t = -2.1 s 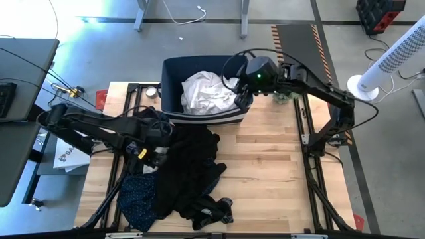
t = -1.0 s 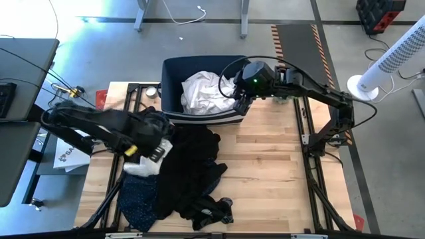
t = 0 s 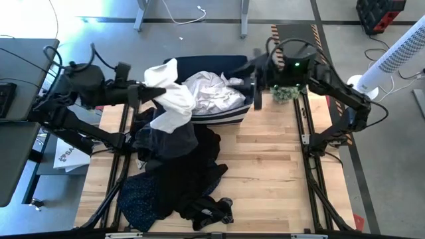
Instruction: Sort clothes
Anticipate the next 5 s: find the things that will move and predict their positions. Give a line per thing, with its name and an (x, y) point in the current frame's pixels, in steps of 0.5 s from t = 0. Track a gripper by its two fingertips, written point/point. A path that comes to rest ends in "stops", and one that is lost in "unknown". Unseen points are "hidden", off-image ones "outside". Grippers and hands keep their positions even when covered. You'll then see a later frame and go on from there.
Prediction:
white sock: (170, 97) (192, 106) (215, 114) (218, 95) (216, 79) (216, 86) (215, 91) (219, 90) stops
dark gray garment: (165, 139) (170, 138) (175, 137) (180, 135) (182, 135) (182, 135) (182, 135) (182, 135) (184, 133) (199, 127) (240, 124)
left gripper: (166, 92)/(166, 89) (162, 102)/(163, 92) (158, 113)/(160, 96) (164, 134)/(167, 122) (166, 144)/(171, 133) (167, 144)/(172, 133) (168, 144)/(173, 133) (174, 143)/(177, 133) (188, 135)/(189, 131) (208, 102)/(207, 98) (237, 85)/(237, 82)
right gripper: (228, 86)/(229, 72) (226, 92)/(226, 83) (223, 97)/(224, 93) (222, 80)/(222, 77) (216, 75)/(216, 71) (213, 83)/(212, 79) (212, 89)/(211, 83) (228, 84)/(231, 77) (251, 87)/(254, 80) (274, 86)/(276, 78) (287, 96)/(284, 85)

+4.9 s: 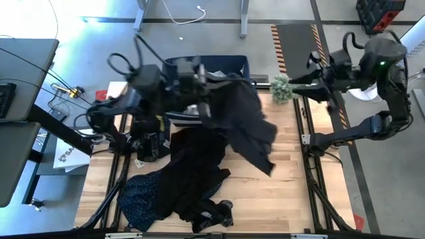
dark gray garment: (239, 123) (244, 127) (226, 125) (226, 97) (231, 64) (219, 72) (203, 91) (208, 91) (208, 91) (210, 90) (212, 89)
navy striped fabric basket: (206, 90) (206, 90) (206, 90) (206, 90) (206, 90) (206, 91) (207, 91) (212, 92) (212, 92) (214, 90) (215, 89)
left gripper: (234, 84)/(233, 81) (251, 87)/(251, 84) (249, 87)/(249, 84) (218, 83)/(218, 78) (180, 78)/(179, 71) (171, 79)/(170, 73) (170, 82)/(168, 76) (169, 83)/(167, 78) (169, 86)/(167, 82) (170, 94)/(168, 89) (171, 102)/(168, 96)
right gripper: (291, 91)/(289, 82) (274, 114)/(266, 100) (240, 112)/(236, 101) (238, 76)/(237, 68) (243, 32)/(244, 27) (233, 51)/(234, 47) (220, 86)/(220, 82) (224, 89)/(222, 81) (223, 69)/(222, 62) (224, 72)/(224, 65) (226, 74)/(225, 67)

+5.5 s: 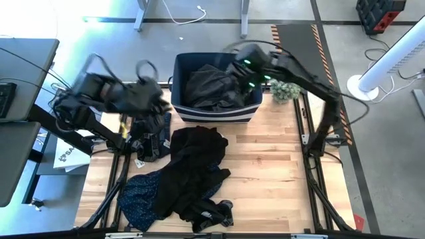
black garment: (192, 171) (193, 171) (194, 172) (197, 173) (203, 160) (211, 128) (208, 107) (206, 81) (211, 74) (216, 86) (220, 88)
navy dotted shorts: (166, 194) (167, 193) (169, 192) (172, 191) (175, 189) stops
left gripper: (172, 110)/(169, 103) (181, 133)/(180, 126) (190, 157)/(191, 150) (195, 156)/(197, 150) (200, 132)/(201, 128) (208, 99)/(208, 96) (193, 91)/(192, 86) (174, 81)/(172, 75) (165, 79)/(163, 72) (174, 89)/(171, 81) (178, 93)/(176, 85)
right gripper: (227, 77)/(227, 69) (241, 95)/(242, 87) (254, 112)/(256, 106) (255, 123)/(258, 117) (246, 121)/(248, 113) (232, 104)/(233, 92) (225, 82)/(226, 73) (228, 50)/(229, 44) (229, 52)/(230, 47) (226, 86)/(226, 81) (231, 90)/(230, 83)

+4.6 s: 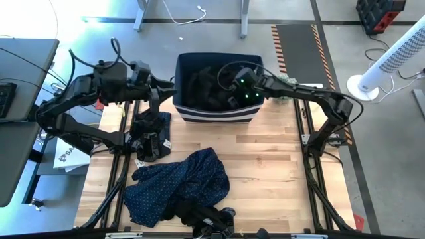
navy dotted shorts: (177, 187) (177, 187) (177, 187) (177, 187) (177, 187) (177, 187) (177, 187) (177, 187) (176, 187) (177, 173) (191, 106)
left gripper: (177, 92)/(175, 84) (179, 93)/(176, 86) (178, 95)/(175, 88) (177, 98)/(173, 90) (175, 100)/(171, 93) (176, 102)/(172, 96) (180, 128)/(180, 119) (184, 161)/(189, 151) (186, 174)/(192, 166) (175, 151)/(177, 148) (168, 70)/(168, 66)
right gripper: (225, 94)/(224, 88) (231, 89)/(230, 81) (220, 74)/(220, 67) (213, 95)/(212, 88) (212, 80)/(211, 72) (246, 93)/(248, 82) (262, 110)/(264, 102) (258, 121)/(260, 114) (245, 122)/(248, 117) (243, 118)/(246, 113) (241, 106)/(242, 98)

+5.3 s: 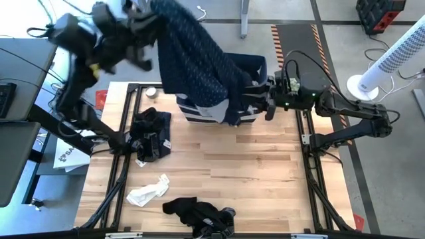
navy dotted shorts: (199, 65) (208, 70) (209, 73) (205, 92) (205, 91) (224, 68) (226, 80) (229, 86) stops
left gripper: (164, 22)/(162, 17) (207, 14)/(205, 10) (202, 21)/(201, 17) (207, 48)/(207, 44) (199, 68)/(199, 59) (153, 77)/(150, 69) (157, 94)/(154, 86) (158, 118)/(158, 109) (155, 148)/(161, 139) (151, 174)/(161, 166) (144, 193)/(155, 187)
right gripper: (239, 98)/(240, 90) (239, 97)/(240, 89) (239, 79)/(241, 70) (214, 76)/(215, 62) (218, 65)/(218, 60) (236, 28)/(236, 23) (231, 61)/(231, 56) (226, 78)/(225, 72) (225, 81)/(224, 73) (226, 86)/(225, 78) (217, 76)/(220, 67)

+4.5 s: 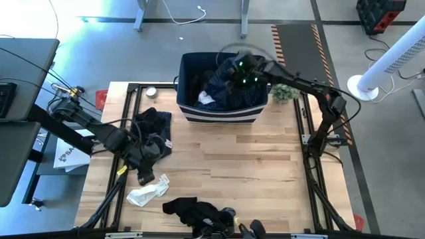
white sock: (148, 192) (148, 192) (152, 183) (170, 138) (189, 94) (200, 87) (196, 95) (190, 97) stops
left gripper: (151, 174)/(161, 166) (144, 193)/(155, 187) (151, 184)/(155, 181) (174, 136)/(176, 134) (197, 89)/(197, 86) (202, 79)/(203, 77) (196, 93)/(200, 89) (192, 93)/(201, 84) (178, 109)/(186, 97) (162, 130)/(165, 116) (155, 138)/(156, 128)
right gripper: (226, 86)/(225, 78) (217, 76)/(220, 67) (216, 86)/(220, 78) (229, 84)/(233, 75) (242, 81)/(245, 72) (246, 81)/(250, 73) stops

